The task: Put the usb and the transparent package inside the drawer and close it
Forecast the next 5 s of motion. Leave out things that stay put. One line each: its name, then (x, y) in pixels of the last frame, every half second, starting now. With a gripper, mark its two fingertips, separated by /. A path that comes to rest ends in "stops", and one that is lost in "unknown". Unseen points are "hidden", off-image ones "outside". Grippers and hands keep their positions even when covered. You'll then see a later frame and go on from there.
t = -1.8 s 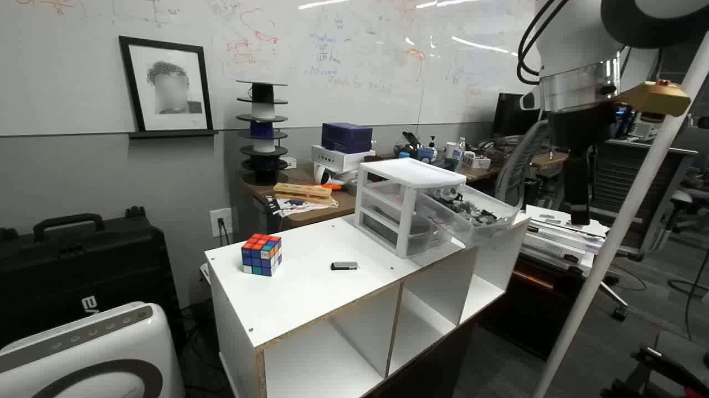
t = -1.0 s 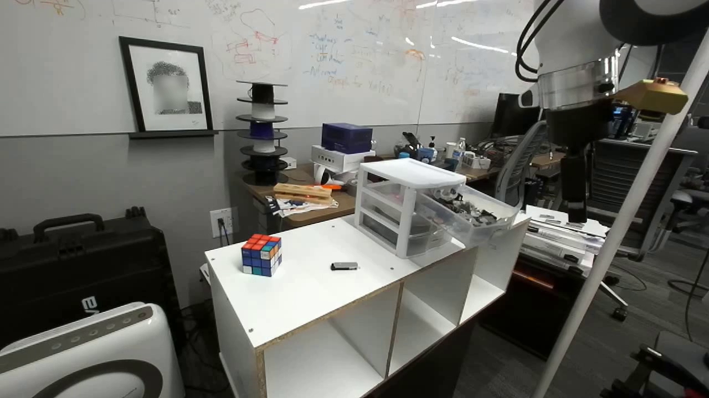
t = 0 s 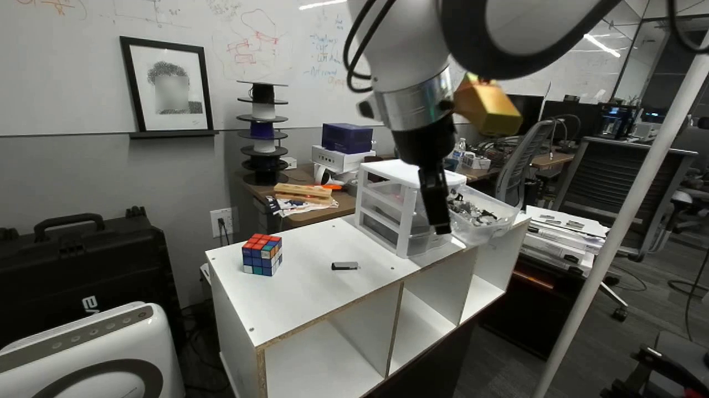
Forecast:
black and silver USB stick: (345, 265) (345, 265) (345, 265) (345, 265) (345, 265) (345, 265) (346, 268) (345, 268) (328, 241) (334, 193) (384, 153)
gripper: (440, 194)/(445, 230) (354, 234)/(365, 269) (318, 241)/(329, 271) (314, 248)/(326, 276) (331, 253)/(340, 280) (343, 260)/(349, 281) (351, 273)/(354, 280) (353, 273)/(354, 280) (333, 251)/(334, 259) (328, 198)/(326, 206) (386, 157)/(383, 164)

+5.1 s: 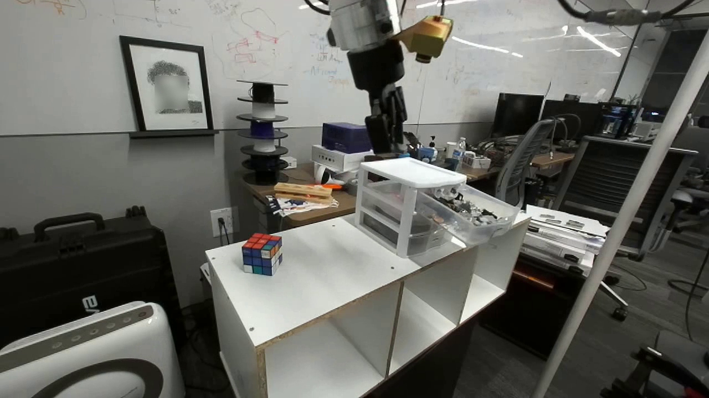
black and silver USB stick: (393, 148) (465, 167) (456, 206) stops
gripper: (397, 154)/(394, 161) (471, 175)/(468, 181) (461, 201)/(456, 206) (456, 196)/(445, 210) (488, 177)/(474, 195) (538, 147)/(519, 158) (559, 124)/(541, 133) (532, 137)/(511, 140) (521, 151)/(500, 154) (519, 148)/(498, 151) (501, 154)/(487, 158)

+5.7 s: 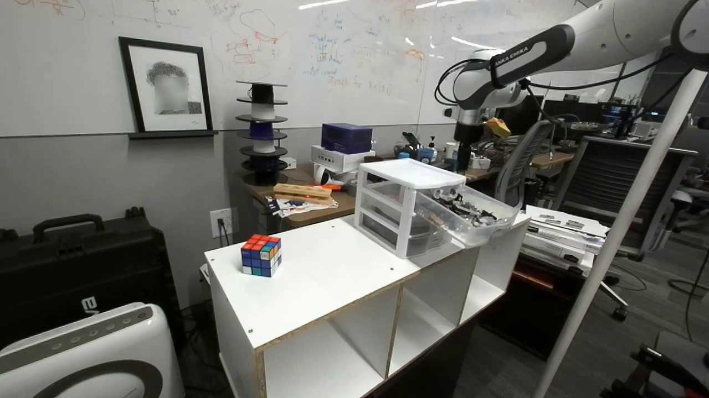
small transparent package: hidden hidden hidden hidden hidden hidden (464, 143) (453, 153) (449, 148) (473, 143) (488, 164)
gripper: (458, 172)/(458, 182) (437, 183)/(445, 194) (428, 202)/(439, 211) (432, 205)/(436, 209) (441, 202)/(443, 203) (454, 167)/(455, 169) (462, 144)/(463, 145) (454, 148)/(455, 150) (446, 142)/(447, 144) (474, 139)/(474, 142) (491, 166)/(493, 169)

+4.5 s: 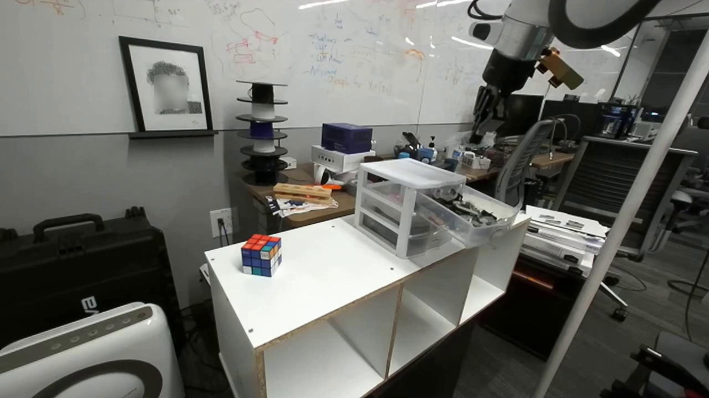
small transparent package: (472, 142) (490, 162) (472, 200) (458, 202) (458, 202) (460, 201) (460, 201) (460, 201) (460, 201) (455, 199) (439, 195)
clear plastic drawer: (466, 212) (466, 212) (466, 212) (466, 212) (466, 212) (466, 212) (466, 212) (466, 212) (466, 212) (461, 210) (443, 203)
gripper: (471, 140)/(472, 142) (491, 162)/(493, 165) (472, 202)/(473, 204) (446, 199)/(448, 205) (455, 184)/(463, 202) (498, 169)/(502, 190) (537, 203)/(533, 226) (559, 246)/(539, 265) (530, 255)/(518, 261) (514, 250)/(512, 251) (491, 230)/(489, 231)

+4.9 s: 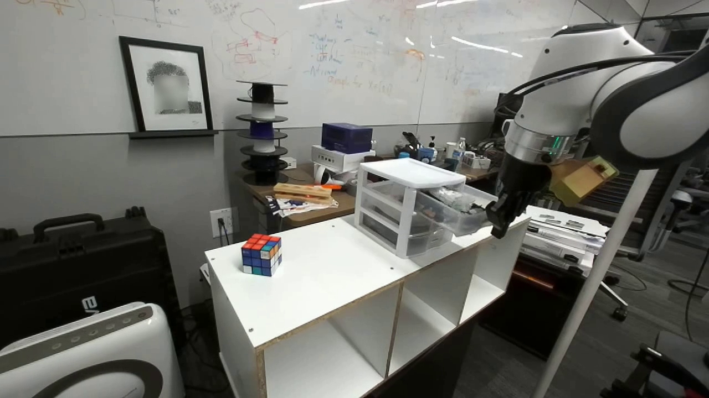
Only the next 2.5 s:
small transparent package: (445, 196) (427, 192) hidden hidden hidden hidden
clear plastic drawer: (450, 206) (427, 196) (414, 189) stops
gripper: (497, 235)/(495, 236) (474, 222)/(472, 223) (453, 209)/(451, 210) (458, 209)/(455, 210) (491, 183)/(487, 185) (540, 137)/(531, 146)

